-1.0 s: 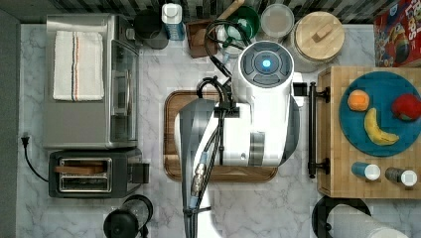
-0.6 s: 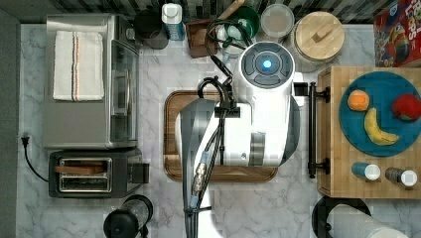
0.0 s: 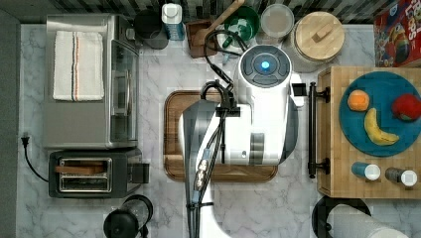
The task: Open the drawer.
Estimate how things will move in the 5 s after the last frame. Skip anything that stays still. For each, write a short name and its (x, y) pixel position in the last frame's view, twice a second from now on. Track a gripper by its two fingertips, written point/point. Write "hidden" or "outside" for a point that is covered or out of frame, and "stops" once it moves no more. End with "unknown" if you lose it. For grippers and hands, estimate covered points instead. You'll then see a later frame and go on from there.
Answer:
wooden drawer with black handle: (370, 131) (370, 131) (370, 131) (370, 131) (370, 131) (370, 131) (370, 131) (370, 131) (370, 131) (368, 131) (357, 131)
gripper: (265, 124)/(238, 104) (279, 124)/(248, 111) (305, 124)/(272, 117) (321, 128)/(290, 123) (326, 129)/(295, 125) (320, 130)/(291, 126) (323, 130)/(295, 128) (322, 131)/(294, 129) (319, 132)/(291, 128) (317, 133)/(291, 126) (308, 133)/(282, 125)

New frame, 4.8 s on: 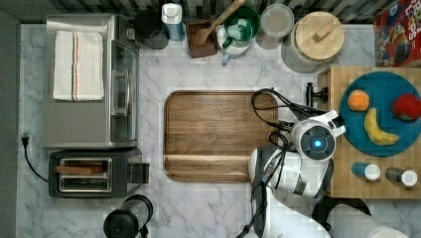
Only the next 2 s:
wooden drawer with black handle: (367, 131) (342, 131) (318, 131) (313, 131) (310, 131)
gripper: (315, 133)/(289, 125) (290, 129)/(264, 122) (264, 126)/(238, 122) (256, 132)/(231, 127) (253, 132)/(229, 125)

